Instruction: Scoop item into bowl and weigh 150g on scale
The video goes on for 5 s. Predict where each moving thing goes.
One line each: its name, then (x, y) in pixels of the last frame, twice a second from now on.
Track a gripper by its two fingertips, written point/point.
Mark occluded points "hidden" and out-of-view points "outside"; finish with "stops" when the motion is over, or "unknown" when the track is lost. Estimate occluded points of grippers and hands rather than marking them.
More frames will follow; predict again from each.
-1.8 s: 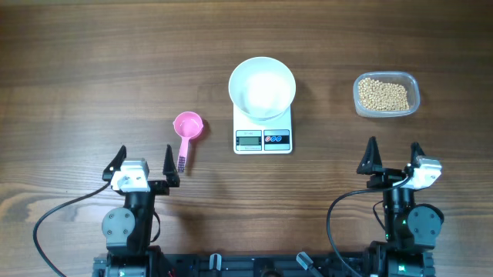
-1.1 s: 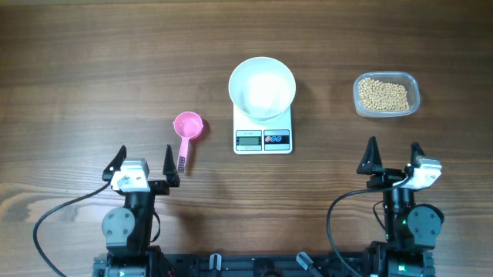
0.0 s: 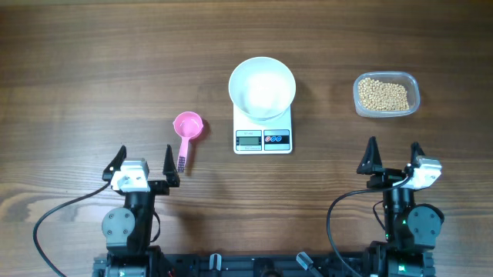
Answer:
pink measuring scoop: (187, 134) (187, 134) (187, 134) (187, 134) (187, 134) (187, 134) (187, 134) (183, 135) (186, 123) (192, 116) (206, 102)
robot's left gripper: (126, 146)/(168, 146) (164, 139)/(200, 159) (155, 138)/(192, 142) (165, 155)/(197, 143) (169, 163)/(198, 154) (178, 155)/(193, 152) (182, 152)/(192, 149) (186, 152)/(190, 151) (197, 145)/(197, 145) (210, 132)/(210, 132) (229, 126)/(229, 126)
robot's right gripper: (372, 138)/(413, 143) (372, 138)/(413, 143) (372, 138)/(413, 143) (372, 138)/(413, 143) (372, 138)/(413, 143) (372, 138)/(413, 143) (372, 138)/(413, 143) (372, 138)/(413, 143) (372, 138)/(413, 143) (372, 138)/(413, 143) (361, 139)/(379, 143)

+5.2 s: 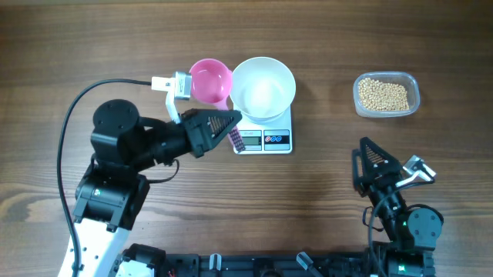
pink measuring scoop: (215, 93) (220, 79) (243, 80) (242, 75) (241, 70) (240, 65) (239, 62) (239, 59) (239, 58) (238, 54) (247, 61)
robot's left gripper: (239, 115)/(239, 115) (248, 97)/(248, 96) (269, 98)/(269, 98) (265, 93)/(265, 93) (265, 92)/(265, 92) (270, 80)/(270, 80) (275, 72)/(275, 72) (268, 64)/(268, 64) (267, 62)/(267, 62) (266, 61)/(266, 61) (257, 81)/(262, 63)
robot's right gripper: (362, 139)/(354, 150) (358, 153)/(336, 155) (345, 133)/(333, 140) (302, 125)/(309, 143) (285, 111)/(306, 119) (282, 98)/(288, 105) (265, 93)/(268, 100) (267, 82)/(268, 87) (267, 81)/(268, 84) (268, 82)/(268, 83) (272, 93)/(272, 94)

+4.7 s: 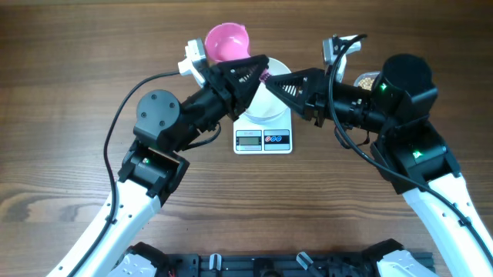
pink measuring scoop: (238, 53) (253, 66) (268, 78) (303, 89) (327, 87) (367, 51) (410, 27) (425, 20) (417, 23) (410, 29) (408, 32)
robot's left gripper: (267, 65)/(266, 58) (249, 80)/(256, 64) (217, 101)/(234, 84) (194, 127)/(218, 105) (171, 132)/(200, 116) (218, 127)/(218, 127) (276, 148)/(276, 148) (266, 145)/(266, 145) (271, 145)/(271, 145) (267, 140)/(267, 140) (269, 139)/(269, 139)
robot's right gripper: (268, 82)/(268, 82) (276, 101)/(276, 102) (293, 105)/(293, 106) (327, 130)/(328, 130) (336, 110)/(336, 110) (376, 92)/(376, 92) (408, 55)/(409, 56) (421, 56)/(421, 56) (418, 61)/(418, 61) (410, 64)/(411, 64) (409, 66)/(409, 66)

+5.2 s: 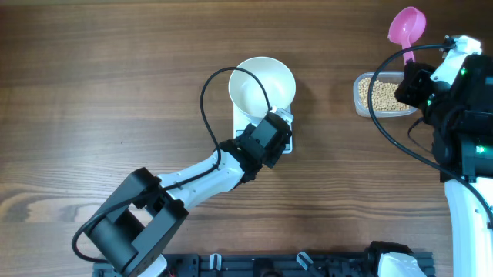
pink measuring scoop: (407, 33) (407, 33) (407, 34) (407, 34) (407, 34) (405, 34) (398, 39) (391, 52) (388, 60) (389, 56) (393, 47)
robot's left gripper: (271, 136)/(271, 136) (268, 137)/(268, 137) (269, 138)/(269, 138) (269, 138)/(269, 138) (269, 138)/(269, 138) (267, 140)/(267, 140) (188, 124)/(188, 124) (108, 140)/(143, 121) stops
robot's right gripper: (409, 66)/(409, 66) (409, 66)/(409, 66) (408, 67)/(409, 67) (408, 67)/(409, 67) (408, 67)/(409, 67) (408, 67)/(408, 67) (401, 72)/(401, 72) (396, 84)/(396, 84) (393, 88)/(394, 88) (394, 83)/(395, 83) (397, 74)/(397, 74)

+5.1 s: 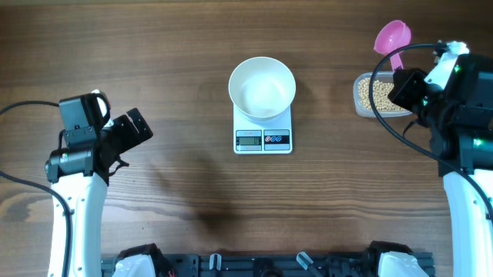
pink measuring scoop: (394, 45) (411, 10) (406, 17) (401, 24) (392, 31) (389, 37) (386, 43) stops
robot's left gripper: (108, 140)/(143, 121) (108, 140)/(143, 121) (108, 140)/(143, 121) (108, 138)/(143, 120) (149, 130)/(179, 118) (211, 136)/(244, 143) (215, 123)/(251, 133) (213, 127)/(249, 137) (218, 129)/(253, 140) stops
robot's right gripper: (397, 73)/(398, 73) (411, 46)/(411, 46) (408, 51)/(409, 51) (405, 58)/(406, 58) (396, 62)/(396, 62) (393, 67)/(393, 67) (391, 72)/(392, 72) stops

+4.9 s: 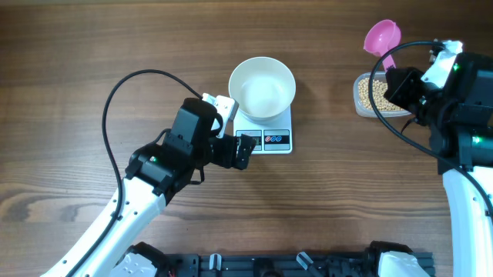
pink measuring scoop: (384, 45) (381, 50) (393, 74) (397, 89) (399, 88) (392, 92) (387, 94) stops
robot's right gripper: (389, 73)/(390, 73) (388, 78)/(388, 78) (408, 103)/(409, 104) (404, 108)/(404, 108) (408, 103)/(408, 103) (391, 113)/(391, 113) (385, 114)/(385, 114) (390, 115)/(390, 115) (383, 115)/(383, 115) (390, 116)/(391, 116) (386, 117)/(386, 117)

